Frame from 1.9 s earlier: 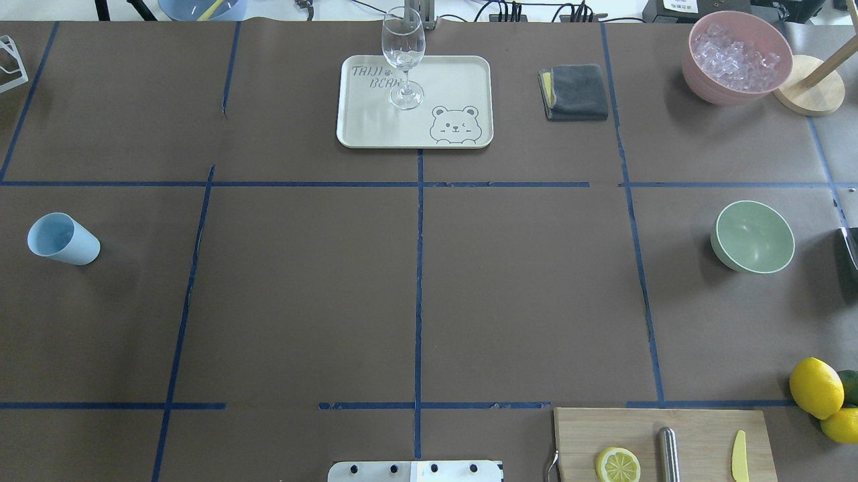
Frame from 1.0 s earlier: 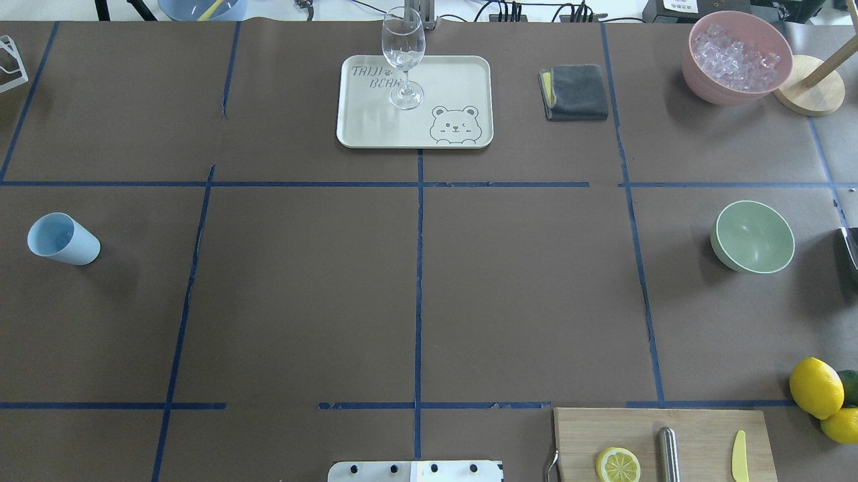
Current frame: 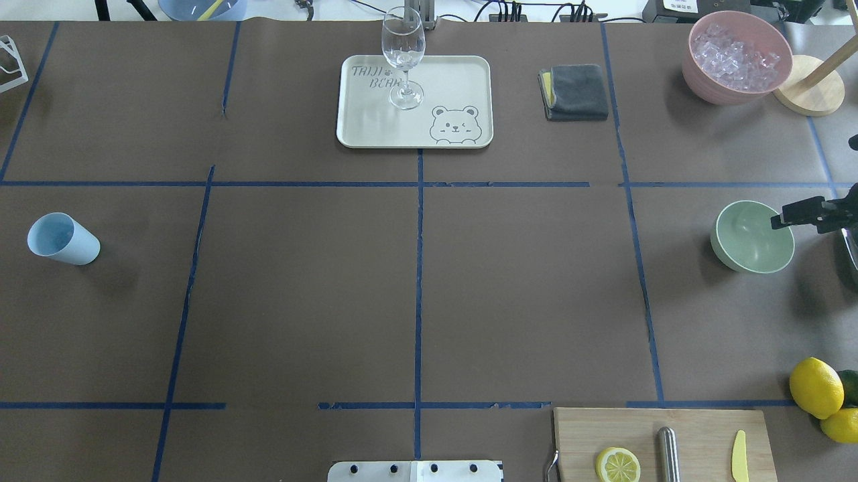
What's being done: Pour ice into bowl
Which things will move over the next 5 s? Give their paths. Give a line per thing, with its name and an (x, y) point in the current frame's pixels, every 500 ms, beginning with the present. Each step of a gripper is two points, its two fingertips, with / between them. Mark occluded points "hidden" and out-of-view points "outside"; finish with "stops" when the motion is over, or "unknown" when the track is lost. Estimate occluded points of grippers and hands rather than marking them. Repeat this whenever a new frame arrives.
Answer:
green bowl: (752, 237) (752, 237) (751, 238) (750, 241) (721, 221) (648, 181) (543, 169) (476, 180) (441, 196) (425, 207) (417, 210)
robot's left gripper: outside outside outside outside/(2, 149) outside/(29, 191) outside/(30, 236) outside/(44, 264) (9, 294)/(60, 293) (25, 275)/(74, 273) (37, 255)/(85, 252) (46, 248)/(93, 245)
robot's right gripper: (774, 223)/(816, 227) (764, 245)/(805, 248) (767, 248)/(780, 248) (768, 248)/(770, 248) (743, 228)/(745, 228) (677, 193)/(679, 193) (565, 187)/(568, 188) (507, 198)/(510, 199) (474, 215)/(477, 216) (462, 225)/(465, 226) (453, 227)/(456, 229)

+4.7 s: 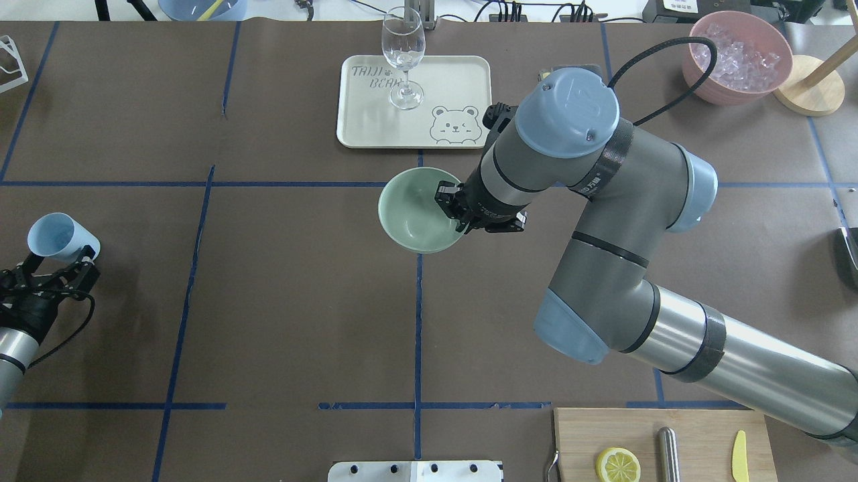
light blue cup: (63, 240) (63, 240) (63, 239) (63, 238) (63, 235) (76, 198) (64, 160) (68, 153) (95, 151) (144, 158) (209, 182)
green bowl: (422, 210) (414, 210) (412, 211) (411, 212) (410, 212) (396, 219) (327, 247) (316, 254) stops
clear ice cubes: hidden hidden hidden hidden hidden hidden hidden (76, 158) (100, 157) (146, 162) (209, 184)
robot's left gripper: (42, 252)/(90, 248) (44, 247)/(92, 243) (39, 241)/(88, 237) (45, 236)/(92, 232) (52, 230)/(95, 226) (63, 181)/(102, 182) (52, 154)/(95, 159) (56, 147)/(100, 155) (69, 140)/(115, 153) (129, 148)/(172, 162) (206, 174)/(245, 192)
robot's right gripper: (460, 227)/(463, 228) (451, 227)/(454, 228) (449, 228)/(452, 230) (449, 229)/(452, 230) (448, 230)/(451, 231) (421, 237)/(424, 238) (364, 261)/(366, 262) (337, 262)/(353, 266) (323, 239)/(373, 254) (397, 217)/(449, 236) (474, 193)/(526, 212)

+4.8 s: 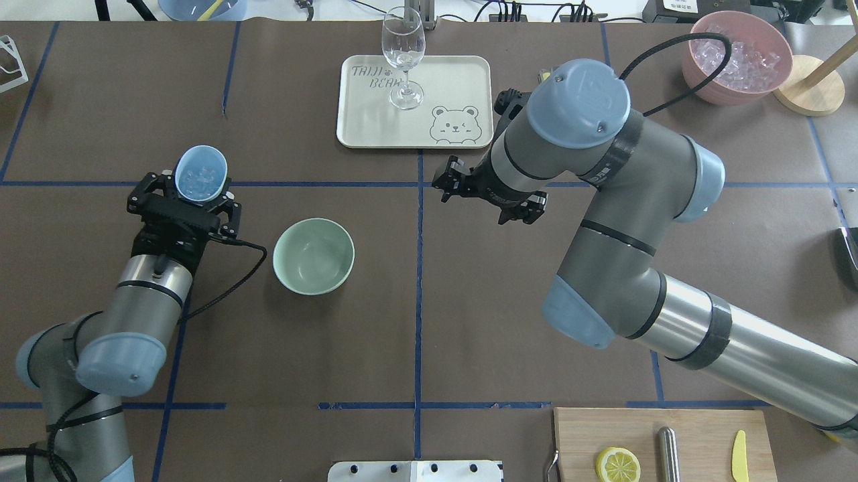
light blue cup: (202, 175) (220, 193) (238, 211) (243, 218) (250, 219) (255, 220) (255, 218) (259, 217) (263, 218) (252, 221) (239, 226)
clear ice cubes: (202, 178) (220, 196) (238, 213) hidden hidden (313, 262) (320, 265) stops
robot's left gripper: (186, 166)/(227, 182) (217, 177)/(250, 199) (227, 188)/(248, 212) (243, 196)/(250, 219) (254, 198)/(250, 218) (264, 200)/(254, 219) (265, 199)/(254, 218) (263, 193)/(258, 214) (267, 195)/(268, 218) (254, 198)/(262, 222) (235, 200)/(246, 225)
robot's right gripper: (448, 198)/(500, 218) (503, 198)/(556, 212) (510, 200)/(562, 213) (511, 201)/(563, 214) (511, 201)/(563, 214) (511, 201)/(563, 214) stops

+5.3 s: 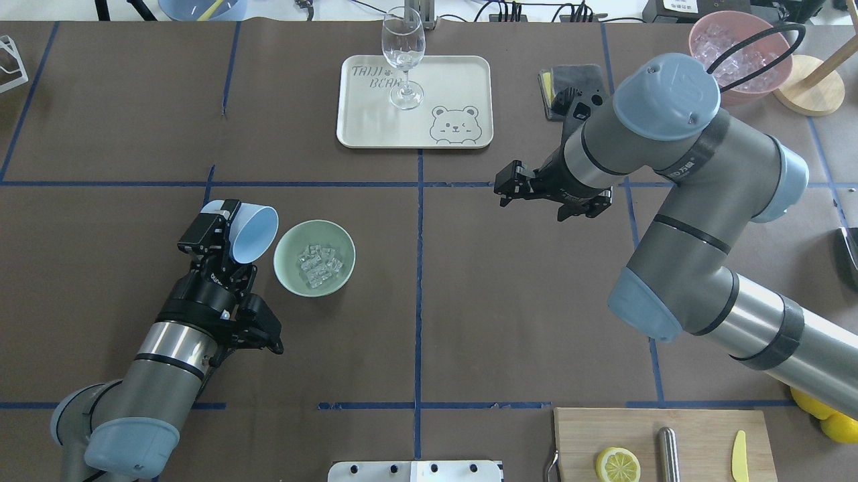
light blue cup: (243, 229) (236, 234) (229, 238) (216, 242) (126, 236) (65, 187) (56, 188) (49, 190) (50, 192) (53, 197) (60, 211)
green bowl: (314, 258) (314, 258) (314, 258) (314, 258) (314, 258) (314, 258) (314, 258) (313, 258) (310, 254) (319, 246) (373, 221)
clear ice cubes: (320, 265) (320, 265) (320, 265) (320, 265) (320, 265) (320, 265) (320, 265) (319, 265) (315, 263) (324, 256) (375, 232)
robot's left gripper: (235, 204)/(252, 231) (237, 215)/(265, 242) (227, 224)/(264, 246) (175, 236)/(214, 252) (117, 231)/(158, 241) (56, 187)/(99, 191) (39, 189)/(82, 191) (38, 190)/(80, 192) (38, 190)/(81, 192) (40, 198)/(80, 196) (41, 201)/(79, 195)
robot's right gripper: (504, 202)/(556, 215) (504, 201)/(556, 215) (503, 201)/(556, 214) (488, 212)/(540, 225) (448, 223)/(500, 235) (395, 239)/(447, 251) (346, 247)/(398, 258) (333, 256)/(377, 265) (344, 262)/(358, 265) (345, 256)/(348, 257) (385, 225)/(388, 226)

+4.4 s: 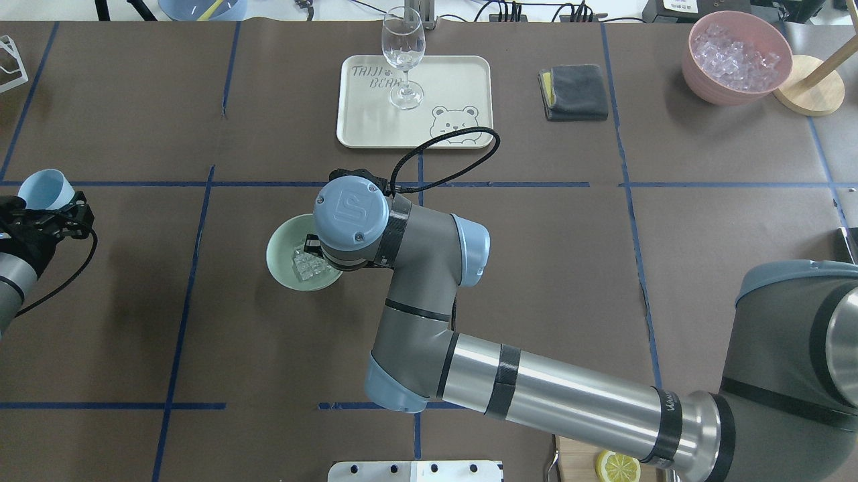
light blue cup: (51, 194) (58, 208) (65, 222) (71, 234) (73, 244) stops
green bowl: (307, 252) (361, 227) (415, 202) (463, 186) (502, 184) (556, 195) (626, 215) (706, 237) (746, 254) (758, 260) (760, 259)
clear ice cubes: (312, 261) (363, 237) (414, 213) (460, 198) (497, 197) (547, 208) (613, 227) (689, 247) (729, 262) (741, 266) (743, 265)
robot's left gripper: (40, 197)/(81, 196) (37, 198)/(76, 193) (56, 220)/(93, 213) (61, 234)/(99, 229) (49, 241)/(101, 234) (27, 227)/(85, 224) outside/(54, 181) outside/(30, 162) outside/(25, 158) outside/(26, 158) outside
robot's right gripper: (346, 260)/(348, 261) (368, 230)/(371, 231) (448, 209)/(450, 209) (500, 186)/(503, 187) (537, 186)/(540, 186) (580, 200)/(583, 200) (669, 218)/(671, 218) (732, 233)/(735, 233) (779, 252)/(782, 252) (779, 252)/(786, 251) (802, 231)/(843, 223)

